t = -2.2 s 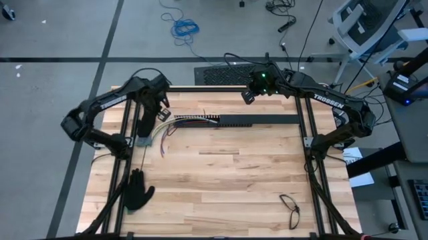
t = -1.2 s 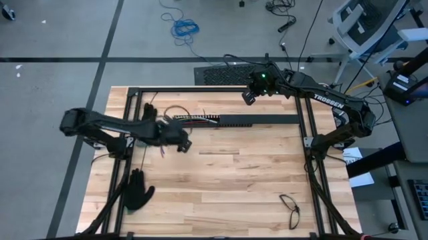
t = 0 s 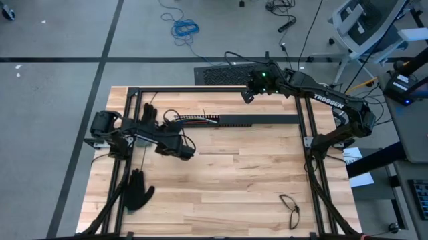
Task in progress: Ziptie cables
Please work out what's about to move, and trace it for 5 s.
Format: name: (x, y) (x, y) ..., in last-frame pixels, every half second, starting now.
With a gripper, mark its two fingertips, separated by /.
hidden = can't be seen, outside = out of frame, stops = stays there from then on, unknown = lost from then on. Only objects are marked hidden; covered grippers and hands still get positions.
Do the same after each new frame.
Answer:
robot's left gripper: (164, 125)/(164, 125) (175, 119)/(175, 119) (185, 137)/(185, 137) (172, 134)/(172, 134) (158, 127)/(158, 127) (153, 123)/(153, 123) (165, 125)/(165, 125) (160, 133)/(167, 137) (162, 136)/(169, 142) (161, 135)/(169, 139) (164, 134)/(166, 135)

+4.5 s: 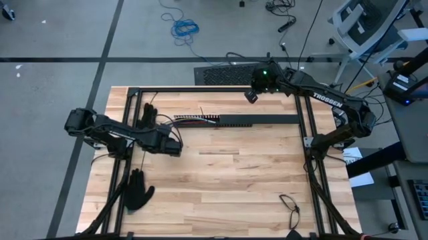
robot's left gripper: (161, 135)/(169, 139) (164, 134)/(166, 135) (166, 138)/(168, 139) (163, 134)/(164, 135) (168, 133)/(169, 134) (167, 130)/(171, 136) (164, 131)/(168, 136) (166, 133)/(166, 133) (163, 126)/(164, 126) (161, 121)/(161, 121) (160, 122)/(160, 122)

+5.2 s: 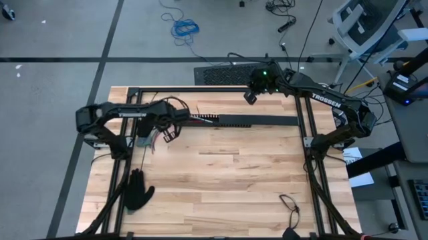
robot's left gripper: (161, 124)/(161, 124) (159, 132)/(160, 132) (164, 129)/(166, 133) (158, 134)/(165, 142) (164, 121)/(171, 130) (185, 74)/(194, 84) (197, 99)/(201, 109) (179, 87)/(185, 97) (177, 88)/(183, 98) stops
robot's right gripper: (247, 84)/(248, 84) (247, 85)/(248, 84) (248, 85)/(248, 84) (248, 84)/(249, 83) (248, 83)/(248, 82) (248, 67)/(248, 66) (234, 93)/(235, 93) (235, 116)/(236, 112) (237, 125)/(238, 114) (236, 125)/(238, 113) (232, 125)/(233, 114)

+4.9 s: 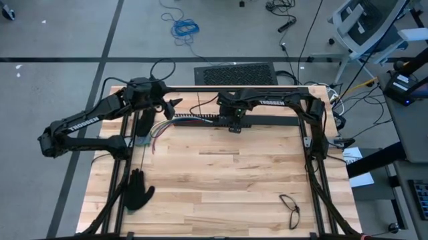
black slotted cable duct: (235, 121) (235, 122) (236, 130) (236, 137) (237, 145) (236, 152) (236, 159) stops
multicolored cable bundle: (172, 123) (172, 123) (172, 129) (172, 136) (172, 143) (171, 150) (170, 157) stops
black zip tie: (199, 105) (199, 105) (200, 112) (201, 118) (201, 126) (199, 135) (198, 144) stops
robot's right gripper: (233, 125)/(235, 114) (222, 127)/(225, 116) (220, 135)/(222, 125) (219, 145)/(219, 135) (222, 153)/(220, 144) (220, 167)/(218, 157) (221, 168)/(219, 157) (221, 167)/(220, 156) (219, 162)/(217, 151) stops

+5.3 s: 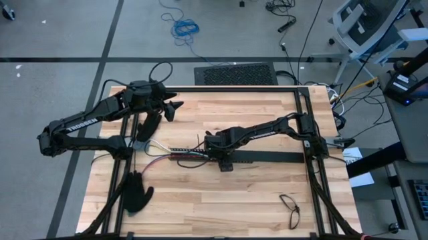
robot's left gripper: (177, 95)/(183, 102) (176, 95)/(183, 102) (179, 99)/(184, 106) (178, 97)/(184, 105) (180, 98)/(185, 106) (193, 109)/(196, 119) (194, 113)/(198, 122) stops
robot's right gripper: (221, 163)/(220, 149) (218, 157)/(216, 143) (233, 156)/(235, 142) (242, 152)/(244, 137) (231, 156)/(234, 144) (224, 158)/(226, 145) (222, 159)/(224, 145) (222, 160)/(223, 148) stops

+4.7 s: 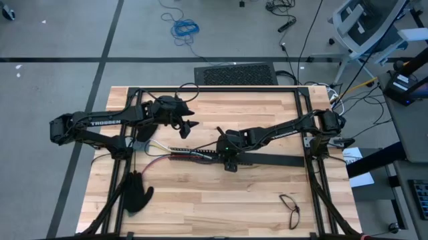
robot's left gripper: (194, 114)/(198, 123) (194, 113)/(198, 122) (196, 113)/(200, 122) (198, 129)/(201, 138) (189, 141)/(189, 144) (195, 142)/(194, 146) (199, 141)/(198, 151) (203, 149)/(200, 160) (210, 147)/(207, 157) (212, 147)/(209, 157) (215, 143)/(213, 154)

